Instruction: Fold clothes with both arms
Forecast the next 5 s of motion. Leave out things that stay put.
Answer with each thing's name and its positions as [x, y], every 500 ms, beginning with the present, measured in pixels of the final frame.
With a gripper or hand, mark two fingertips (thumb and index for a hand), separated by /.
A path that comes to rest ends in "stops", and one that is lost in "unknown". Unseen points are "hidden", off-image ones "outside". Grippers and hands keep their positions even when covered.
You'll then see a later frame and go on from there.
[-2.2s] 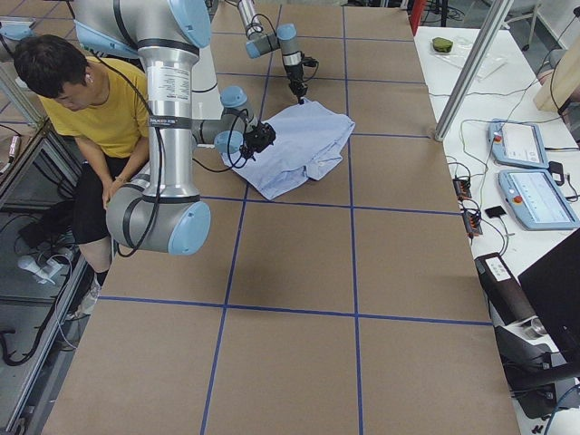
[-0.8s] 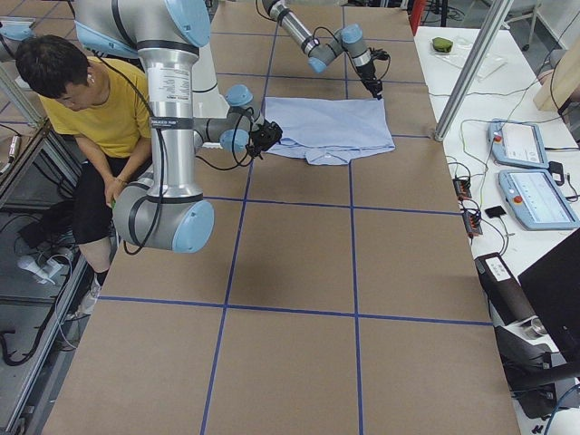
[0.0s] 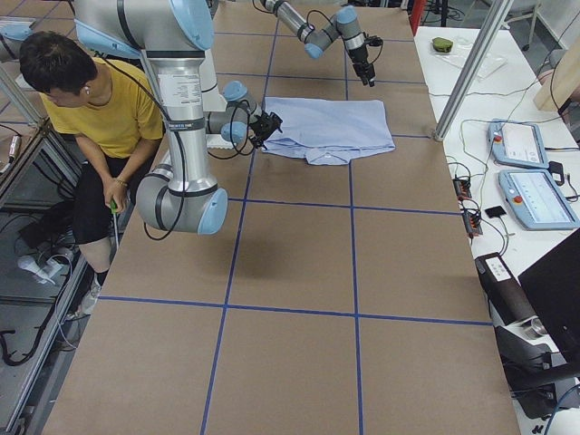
metal stick with green handle: [116, 237] [107, 243] [105, 246] [104, 248] [107, 245] [114, 240] [114, 240] [111, 242] [115, 240] [120, 238] [122, 237]
hand on the left: [112, 198]/[111, 208] [109, 197]/[107, 209] [110, 198]/[108, 209] [111, 200]/[109, 210] [111, 200]/[110, 210] [115, 200]/[114, 210] [116, 200]/[115, 210] [116, 201]/[114, 211] [119, 202]/[120, 213] [121, 203]/[126, 216] [123, 204]/[128, 218]
robot's left gripper: [366, 86]/[372, 87] [366, 85]/[372, 87] [366, 85]/[372, 87] [366, 85]/[372, 87] [366, 85]/[372, 86] [366, 85]/[372, 86] [366, 85]/[372, 86] [362, 83]/[368, 84] [350, 84]/[356, 84] stops
robot's right gripper: [281, 133]/[267, 148] [281, 132]/[267, 147] [276, 134]/[262, 148] [274, 136]/[260, 150] [274, 138]/[260, 150] [271, 144]/[266, 148] [271, 143]/[271, 143] [271, 136]/[271, 136] [266, 137]/[266, 138] stops

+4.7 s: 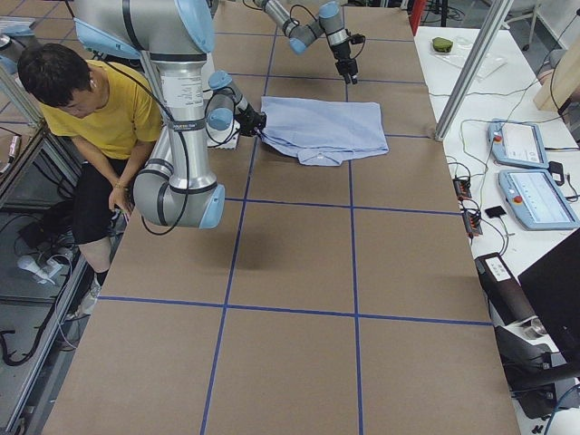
robot's left gripper: [349, 84]/[355, 85] [349, 84]/[355, 85] [349, 85]/[355, 85] [348, 85]/[355, 85] [347, 86]/[353, 87] [320, 95]/[327, 95] [286, 97]/[292, 99] [267, 98]/[273, 101] [261, 101]/[267, 104] [263, 103]/[263, 103] [260, 87]/[260, 87]
robot's right gripper: [264, 136]/[262, 138] [266, 135]/[260, 139] [266, 133]/[258, 139] [265, 135]/[259, 139] [264, 135]/[264, 135] [265, 134]/[265, 135] [265, 136]/[264, 137] [264, 137]/[264, 137] [264, 137]/[263, 137] [263, 137]/[263, 137] [257, 126]/[257, 127]

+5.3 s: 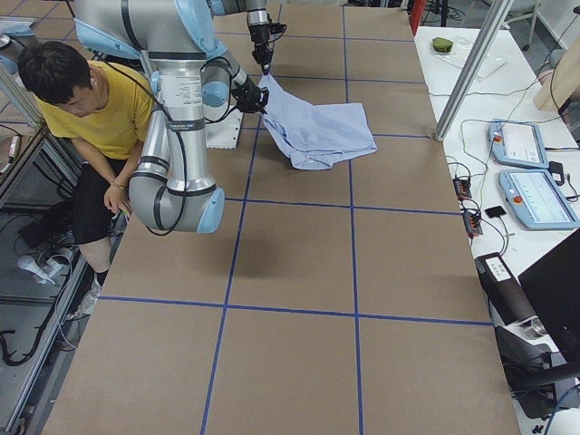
light blue shirt: [314, 128] [322, 130] [330, 133] [338, 135] [345, 137] [350, 135] [353, 133] [353, 131] stops
robot's left gripper: [265, 77]/[265, 77] [296, 76]/[296, 76] [321, 81]/[321, 81] [340, 88]/[340, 88] [355, 94]/[356, 94] [360, 96]/[360, 96] [367, 91]/[371, 91] [372, 80]/[379, 81] [360, 63]/[362, 66] [357, 31]/[354, 36] [356, 10]/[351, 15]
robot's right gripper: [265, 115]/[265, 116] [300, 114]/[300, 114] [330, 115]/[330, 115] [354, 119]/[353, 120] [372, 126]/[372, 126] [379, 130]/[379, 131] [398, 126]/[383, 135] [407, 125]/[389, 139] [406, 155]/[394, 173] [402, 204]/[402, 227] [384, 251]/[388, 279]

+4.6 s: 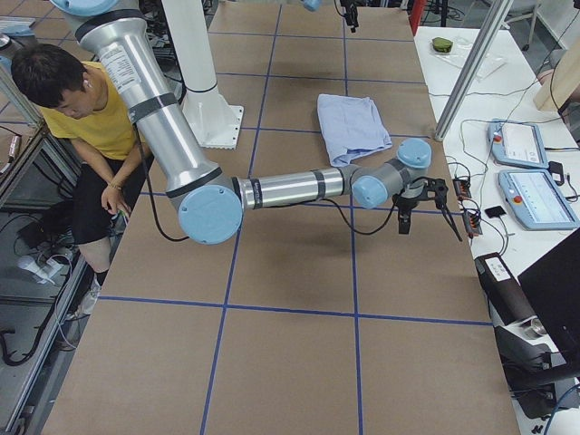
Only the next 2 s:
robot's left gripper: [356, 27]/[353, 32] [355, 8]/[350, 13] outside/[345, 4] outside/[339, 1] outside/[341, 1]
robot's right gripper: [400, 211]/[401, 235] [381, 256]/[385, 285] [362, 272]/[366, 302] [352, 282]/[357, 315] [343, 254]/[347, 285]

